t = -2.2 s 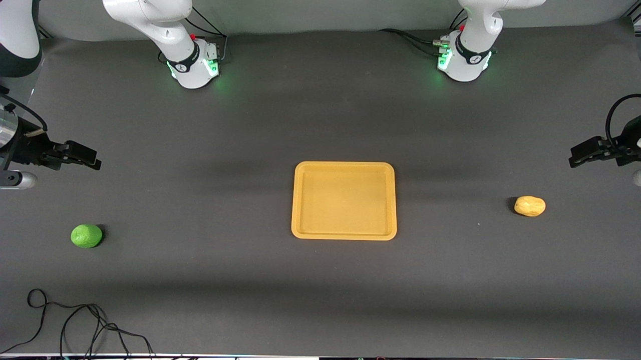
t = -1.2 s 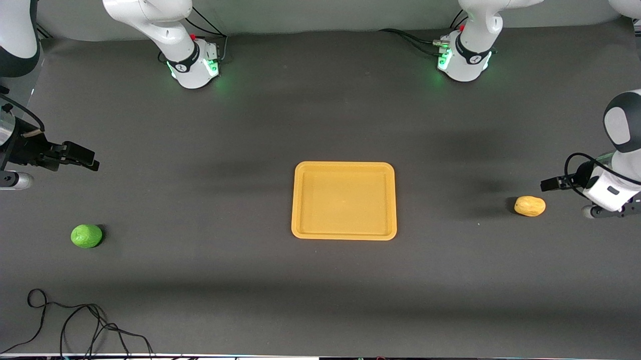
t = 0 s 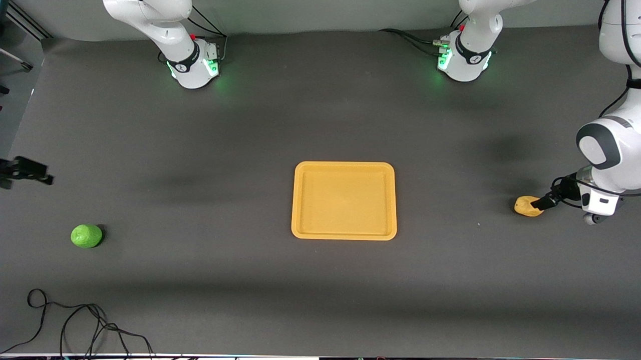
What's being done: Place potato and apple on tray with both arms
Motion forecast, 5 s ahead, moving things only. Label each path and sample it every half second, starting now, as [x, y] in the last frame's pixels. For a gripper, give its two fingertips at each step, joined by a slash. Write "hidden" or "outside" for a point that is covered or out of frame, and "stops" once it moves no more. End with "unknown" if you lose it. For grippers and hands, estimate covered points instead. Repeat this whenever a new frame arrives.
green apple: [86, 236] [86, 236] [86, 236] [86, 236] [87, 236] [88, 236] [78, 234] [47, 218] [56, 183] [162, 164] [288, 159]
yellow potato: [530, 206] [524, 209] [518, 213] [515, 215] hidden hidden hidden [374, 208] stops
robot's left gripper: [535, 205]/[554, 191] [526, 217]/[543, 202] [517, 220]/[529, 210] [476, 215]/[493, 206] [387, 198]/[406, 194] [374, 193]/[392, 190] [373, 193]/[391, 191] [369, 195]/[395, 191] [398, 209]/[426, 201] [515, 213]/[545, 198] [589, 181]/[630, 170]
robot's right gripper: [10, 186]/[48, 182] outside/[25, 199] [25, 229]/[57, 225] [56, 236]/[83, 234] [68, 239]/[94, 237] [75, 242]/[99, 238] [77, 241]/[94, 238] [29, 230]/[51, 225] [29, 187]/[54, 184] [152, 172]/[177, 173] [276, 159]/[299, 164]

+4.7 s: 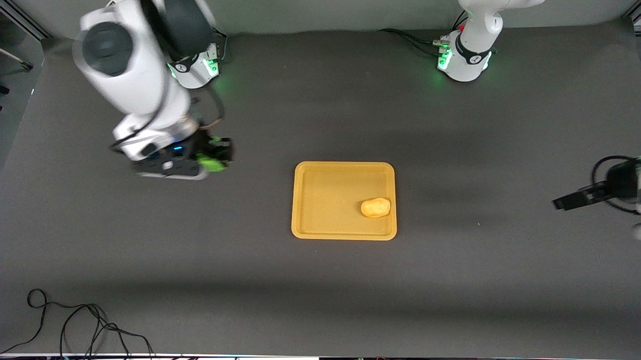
green apple: [212, 155] [312, 166] [330, 194] [331, 205] stops
robot's left gripper: [558, 204]/[591, 192] [581, 160]/[624, 152] [566, 136]/[606, 131] [563, 136]/[603, 132] [563, 140]/[603, 135] [565, 140]/[604, 136] [566, 148]/[606, 143] [562, 158]/[602, 154] [565, 158]/[607, 156] [560, 165]/[601, 163] [565, 171]/[607, 168]
robot's right gripper: [203, 161]/[228, 163] [310, 168]/[332, 173] [324, 196]/[343, 201] [321, 209]/[338, 214] [318, 209]/[335, 214] [315, 206]/[340, 214] [291, 181]/[322, 193] [204, 144]/[242, 154] [91, 151]/[127, 156] [50, 147]/[85, 150] [46, 158]/[84, 158]

